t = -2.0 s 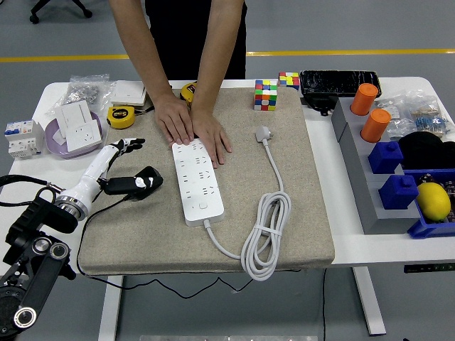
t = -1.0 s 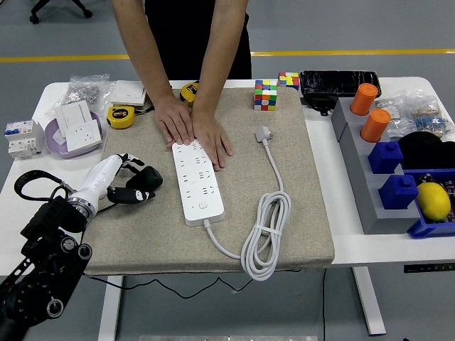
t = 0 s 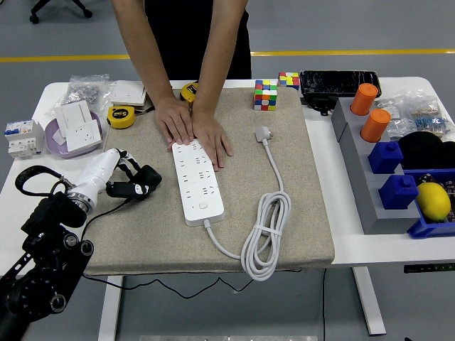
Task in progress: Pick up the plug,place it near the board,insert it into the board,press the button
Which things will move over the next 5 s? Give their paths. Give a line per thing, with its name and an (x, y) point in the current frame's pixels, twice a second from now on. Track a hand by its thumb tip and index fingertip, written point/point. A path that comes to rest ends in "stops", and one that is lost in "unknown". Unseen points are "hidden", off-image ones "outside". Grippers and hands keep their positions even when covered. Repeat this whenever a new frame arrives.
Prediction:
black power adapter plug: (144, 182) (144, 183) (144, 183) (145, 183) (149, 181) (164, 176) (177, 173) (177, 176) (173, 177) stops
white and black robot hand: (154, 188)/(140, 170) (155, 189)/(141, 167) (156, 190)/(142, 158) (156, 191)/(145, 168) (159, 190)/(153, 165) (173, 187)/(171, 160) (186, 186)/(185, 158) (184, 188)/(185, 160) (179, 189)/(181, 162) stops

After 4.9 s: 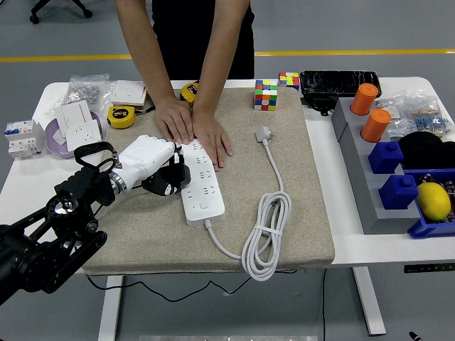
white and black robot hand: (180, 189)/(181, 163) (179, 190)/(181, 163) (179, 190)/(181, 163) (178, 189)/(182, 163) (176, 189)/(185, 157) (185, 181)/(186, 139) (193, 166)/(183, 140) (196, 175)/(182, 158) (192, 177)/(175, 158) (198, 184)/(178, 163) (209, 189)/(190, 166)

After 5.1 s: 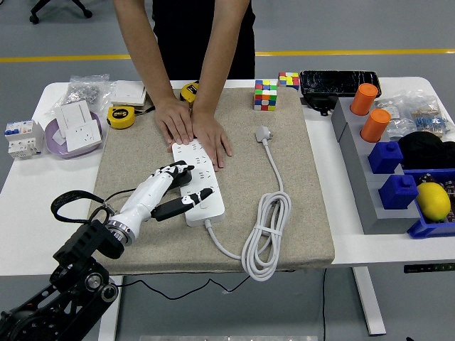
white and black robot hand: (212, 190)/(193, 167) (220, 198)/(203, 173) (225, 202)/(207, 174) (236, 194)/(219, 162) (231, 209)/(221, 174) (210, 219)/(214, 196) (198, 218)/(209, 205) (197, 218)/(207, 204) (195, 218)/(206, 204) (193, 220)/(205, 206) (194, 212)/(205, 197)

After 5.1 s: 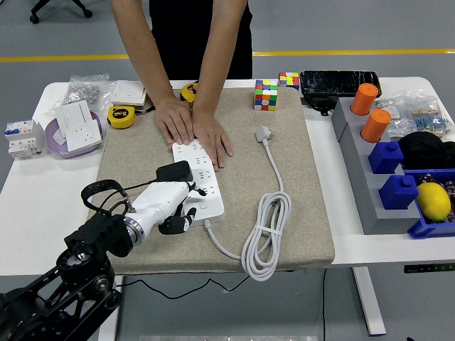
white and black robot hand: (195, 209)/(205, 195) (200, 199)/(197, 190) (216, 200)/(205, 143) (218, 224)/(218, 170) (193, 217)/(206, 196) (193, 221)/(204, 202) (193, 222)/(204, 205) (193, 221)/(204, 206) (192, 222)/(204, 207) (192, 215)/(204, 201) (192, 197)/(203, 183)

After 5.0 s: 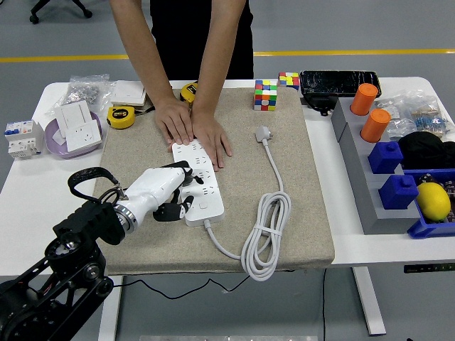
black power adapter plug: (174, 175) (174, 175) (174, 175) (174, 175) (174, 175) (175, 174) (174, 173) (159, 163) (144, 175) (144, 182) (144, 183)
white and black robot hand: (192, 197)/(203, 183) (181, 168)/(178, 134) (210, 173)/(192, 131) (203, 183)/(187, 147) (193, 188)/(182, 153) (187, 183)/(176, 161) (186, 182)/(175, 160) (172, 171)/(160, 148) (157, 182)/(144, 161) (166, 169)/(150, 147) (152, 136)/(152, 123)
human hand on the left: (189, 118)/(192, 140) (189, 118)/(192, 140) (187, 104)/(190, 124) (189, 108)/(192, 131) (189, 117)/(193, 139) (189, 117)/(193, 139) (189, 117)/(193, 139) (189, 117)/(193, 139) (187, 87)/(190, 98) outside outside
human hand on the right: (168, 151)/(216, 170) (168, 151)/(216, 170) (164, 136)/(225, 163) (166, 143)/(221, 168) (168, 148)/(216, 170) (168, 148)/(216, 170) (168, 148)/(216, 170) (168, 148)/(216, 170) (168, 148)/(217, 169) (222, 71)/(248, 84) outside

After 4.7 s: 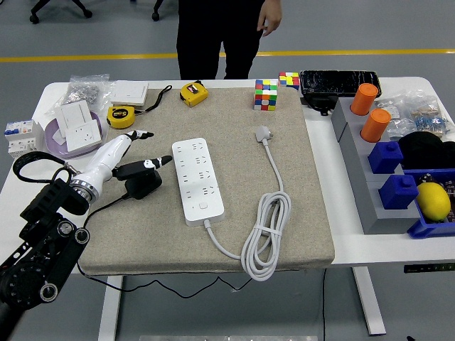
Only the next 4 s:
white and black robot hand: (171, 158)/(153, 134) (139, 121)/(151, 116) (108, 127)/(121, 127) (85, 133)/(97, 137) (91, 136)/(99, 136) (95, 132)/(105, 133) (93, 132)/(104, 135) (87, 137)/(99, 141) (84, 137)/(96, 141)

